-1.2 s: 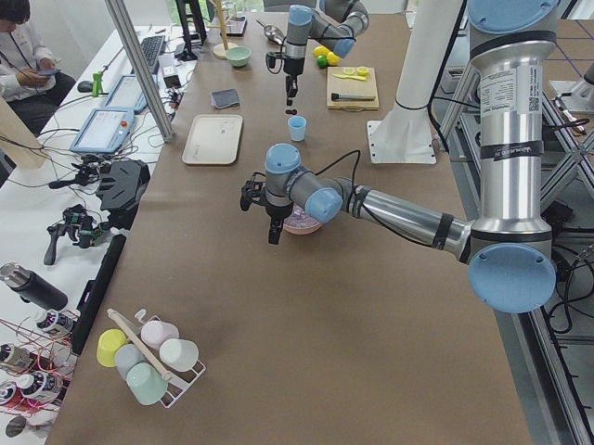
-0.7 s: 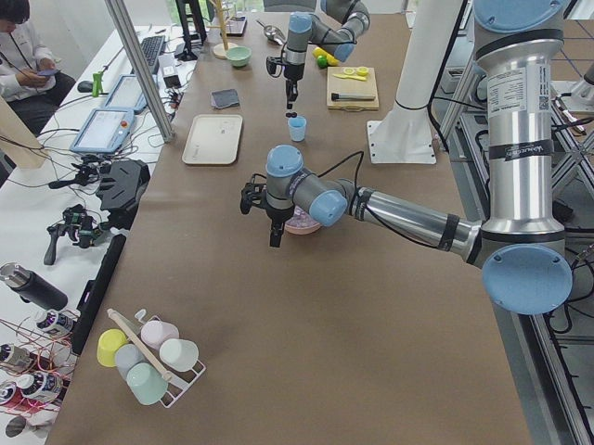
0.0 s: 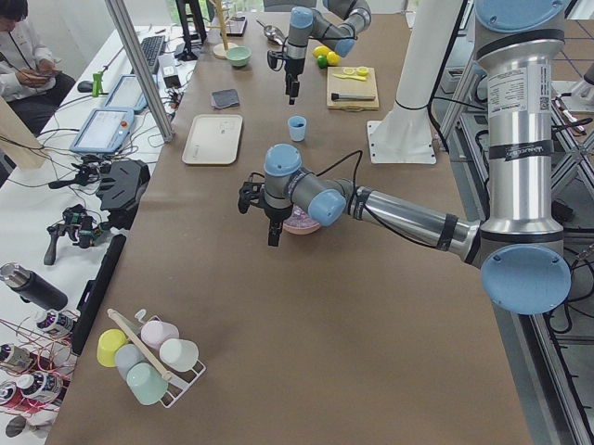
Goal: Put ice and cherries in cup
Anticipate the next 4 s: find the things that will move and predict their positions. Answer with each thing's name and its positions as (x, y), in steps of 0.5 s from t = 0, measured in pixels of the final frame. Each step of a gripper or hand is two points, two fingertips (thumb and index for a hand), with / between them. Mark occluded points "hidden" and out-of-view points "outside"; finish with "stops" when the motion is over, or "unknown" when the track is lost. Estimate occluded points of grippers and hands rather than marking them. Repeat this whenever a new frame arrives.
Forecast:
human hand on the left: (40, 72)/(47, 78) outside outside outside outside outside outside outside (56, 103)/(59, 108)
human hand on the right: (43, 68)/(46, 74) (43, 69)/(46, 76) (43, 70)/(46, 77) (42, 72)/(46, 78) (39, 73)/(43, 80) (44, 72)/(48, 78) (48, 71)/(52, 77) (57, 77)/(62, 80) (68, 86)/(74, 87)
robot's left gripper: (274, 244)/(279, 221) (266, 259)/(274, 234) (275, 291)/(285, 262) (277, 305)/(285, 275) (270, 305)/(278, 275) (268, 301)/(276, 270) (267, 299)/(276, 270) (271, 302)/(279, 272) (280, 299)/(285, 268)
robot's right gripper: (291, 104)/(288, 95) (283, 64)/(277, 54) (284, 33)/(277, 24) (288, 14)/(282, 6) (292, 10)/(286, 2) (292, 9)/(286, 2) stops

